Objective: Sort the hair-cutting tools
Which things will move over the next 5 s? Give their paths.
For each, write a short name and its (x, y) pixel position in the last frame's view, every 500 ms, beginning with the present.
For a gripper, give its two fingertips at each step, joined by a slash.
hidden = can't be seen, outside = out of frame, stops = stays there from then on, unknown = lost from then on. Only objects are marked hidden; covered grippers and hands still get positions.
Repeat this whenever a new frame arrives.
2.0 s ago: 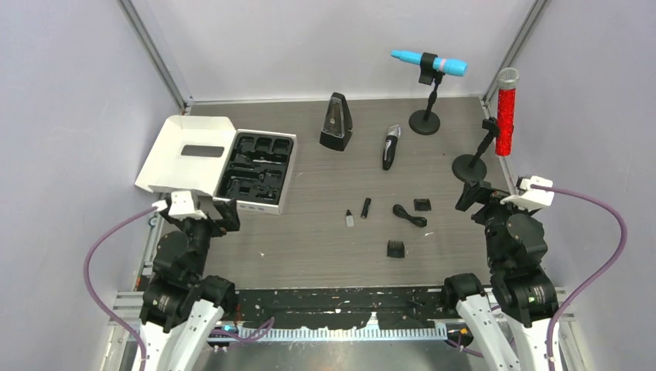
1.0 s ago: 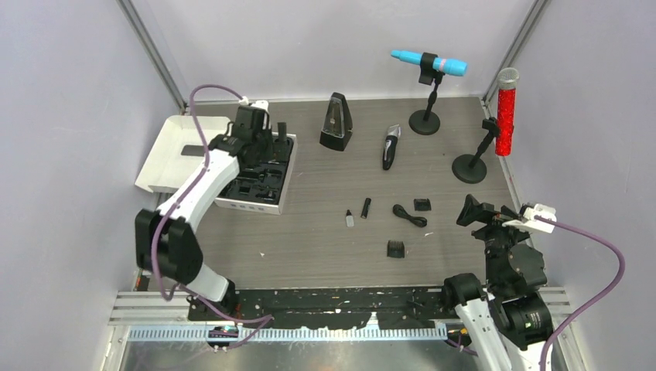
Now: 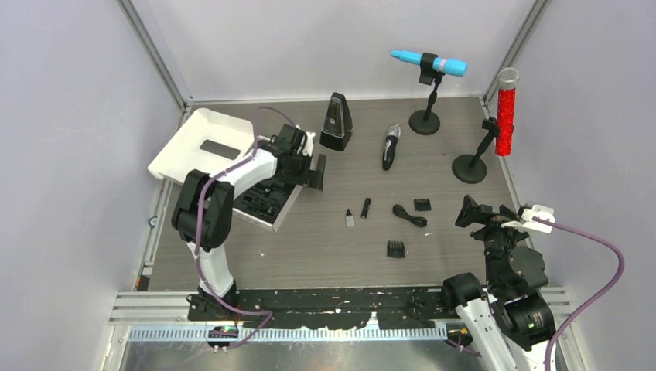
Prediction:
white box with open lid and black tray: (231, 167) (263, 182) (272, 187) (279, 192) stops
coiled black cable: (409, 215) (409, 215) (409, 215) (409, 215) (409, 215) (406, 218) (406, 223) (410, 226) (404, 217) (376, 191) (301, 188)
robot's left gripper: (298, 184)/(323, 188) (310, 222)/(333, 233) (302, 243)/(326, 256) (231, 207)/(266, 210) (203, 220)/(238, 214) (205, 220)/(239, 214) (208, 220)/(242, 215) (212, 220)/(246, 216) (222, 213)/(255, 211) (208, 213)/(242, 208) (188, 215)/(223, 205)
robot's right gripper: (466, 194)/(501, 204) (465, 194)/(501, 203) (453, 193)/(488, 200) (408, 201)/(438, 205) (395, 213)/(422, 215) (389, 219)/(408, 218) (384, 226)/(408, 224) (392, 229)/(417, 227) (402, 220)/(405, 219) (374, 194)/(377, 193) (299, 190)/(301, 188)

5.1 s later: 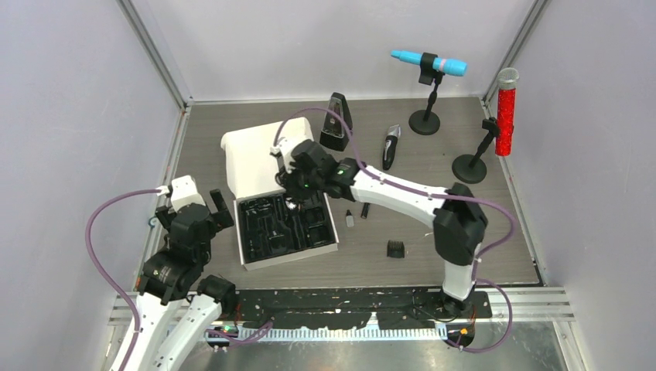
coiled black cable: (288, 188) (262, 202) (263, 211) stops
robot's left gripper: (186, 216)/(221, 204) (184, 216)/(219, 204) (185, 216)/(220, 204) (193, 215)/(228, 206) (226, 212)/(252, 205) (244, 207)/(256, 201) (248, 211)/(256, 207) (250, 207)/(253, 205) stops
robot's right gripper: (290, 193)/(293, 190) (262, 211)/(264, 209) (255, 219)/(265, 206) (267, 196)/(282, 179) (344, 196)/(366, 185) (376, 204)/(402, 197) (384, 206)/(410, 200) stops

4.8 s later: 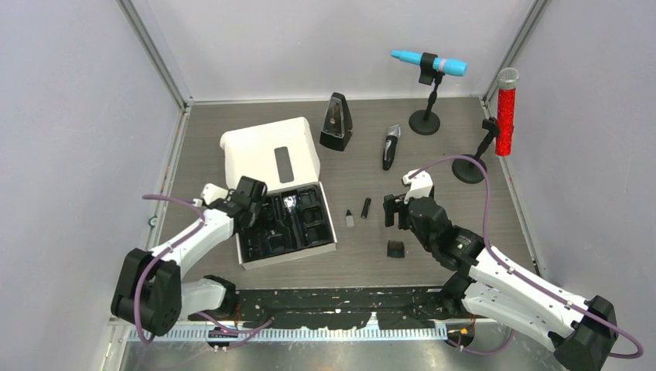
small black cleaning brush: (366, 208) (366, 208) (366, 208) (366, 208) (366, 208) (366, 208) (366, 208) (366, 208) (366, 208) (345, 199) (307, 197)
robot's left gripper: (248, 212)/(249, 209) (247, 213)/(251, 207) (250, 210)/(256, 202) (262, 215)/(264, 213) (262, 215)/(268, 210) (236, 202)/(264, 186) (208, 200)/(244, 198) (208, 205)/(244, 204) stops
robot's right gripper: (385, 207)/(410, 200) (384, 207)/(410, 201) (385, 207)/(411, 201) (385, 208)/(411, 201) (385, 209)/(411, 202) (375, 210)/(400, 203) (364, 210)/(388, 208) (356, 200)/(377, 201) (364, 200)/(370, 201) (350, 187)/(355, 187) (300, 182)/(305, 181)

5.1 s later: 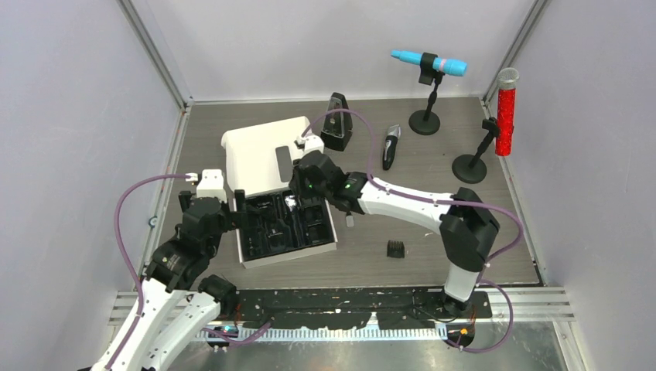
small black cleaning brush: (297, 198) hidden hidden hidden hidden hidden hidden (279, 209) (278, 209) hidden hidden
robot's left gripper: (206, 205)/(241, 205) (205, 205)/(241, 205) (206, 205)/(241, 205) (206, 205)/(242, 205) (206, 205)/(242, 205) (206, 205)/(242, 205) (206, 205)/(242, 205) (218, 204)/(252, 203) (243, 209)/(268, 205) (258, 205)/(270, 203) (267, 208)/(272, 207)
robot's right gripper: (293, 186)/(298, 184) (277, 197)/(282, 196) (275, 199)/(281, 198) (273, 199)/(283, 198) (275, 202)/(280, 201) (276, 210)/(280, 209) (278, 213)/(281, 212) (279, 202)/(285, 200) (335, 198)/(341, 197) (329, 208)/(335, 206) (326, 215)/(331, 214)

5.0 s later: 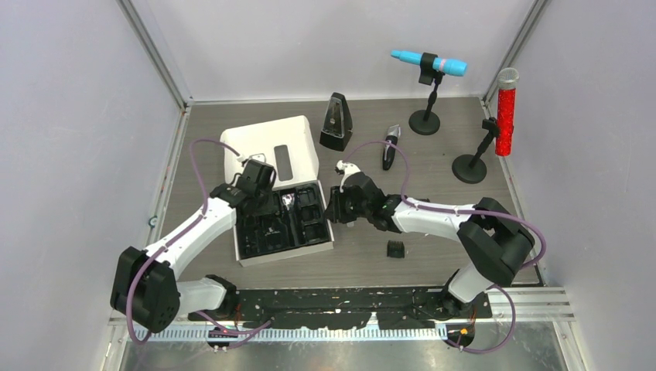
robot's left gripper: (267, 208)/(272, 207) (271, 207)/(276, 206) (273, 206)/(277, 205) (275, 206)/(277, 205) (274, 205)/(277, 205) (273, 197)/(279, 196) (272, 196)/(276, 196) (274, 197)/(276, 197) (272, 198)/(279, 198) (246, 182)/(275, 177) (235, 215)/(266, 210)
robot's right gripper: (326, 215)/(331, 214) (326, 215)/(330, 214) (326, 215)/(329, 214) (326, 215)/(329, 214) (326, 215)/(329, 214) (326, 215)/(329, 214) (326, 215)/(329, 214) (326, 215)/(329, 214) (326, 216)/(330, 215) (342, 211)/(355, 208) (351, 224)/(366, 220)

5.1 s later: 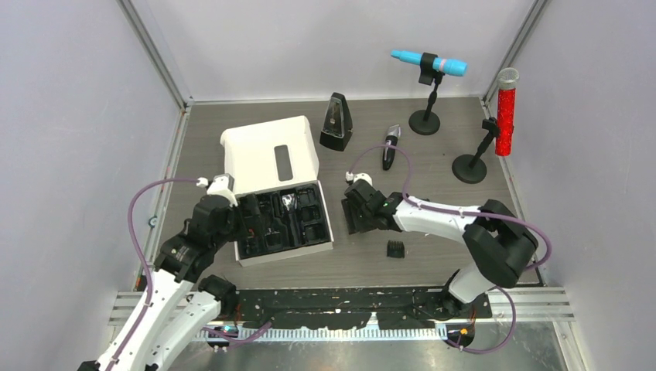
small oil bottle with black cap: hidden hidden hidden (344, 210) (339, 214) (330, 220) (325, 220) (298, 226) (251, 236) (248, 243) (247, 246)
robot's left gripper: (239, 223)/(269, 218) (246, 226)/(274, 222) (254, 225)/(281, 222) (264, 225)/(289, 222) (294, 214)/(317, 211) (312, 209)/(327, 206) (323, 210)/(326, 210) (283, 206)/(287, 206) (242, 226)/(246, 225) (244, 234)/(248, 234) (242, 239)/(248, 238)
robot's right gripper: (350, 228)/(364, 224) (346, 227)/(356, 224) (346, 226)/(354, 223) (349, 226)/(354, 224) (338, 223)/(343, 219) (329, 227)/(333, 223) (327, 227)/(331, 223) (326, 231)/(342, 219) (332, 231)/(353, 221) stops

